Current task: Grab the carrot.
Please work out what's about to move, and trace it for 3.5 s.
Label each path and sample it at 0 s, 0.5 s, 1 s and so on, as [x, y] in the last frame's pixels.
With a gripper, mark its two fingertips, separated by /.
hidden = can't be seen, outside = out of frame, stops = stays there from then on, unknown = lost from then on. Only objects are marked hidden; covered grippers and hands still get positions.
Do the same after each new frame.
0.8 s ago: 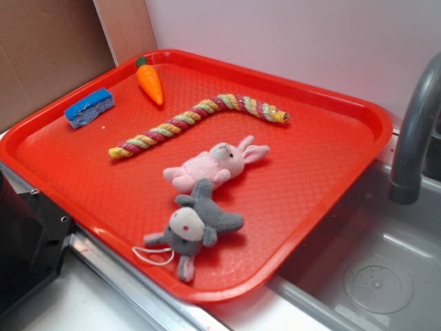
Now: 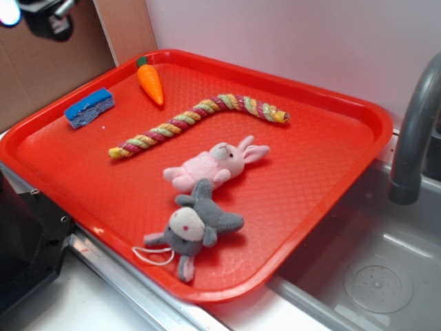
orange toy carrot: [150, 81] [150, 81] [150, 81] [149, 81] [149, 80] [149, 78] [137, 64] [126, 15]
robot's right gripper: [15, 24]/[59, 34] [72, 57]/[117, 54] [121, 67]/[164, 58] [128, 80]/[170, 74] [129, 79]/[170, 73] [132, 88]/[171, 83] [135, 78]/[162, 76] [139, 9]/[165, 9]

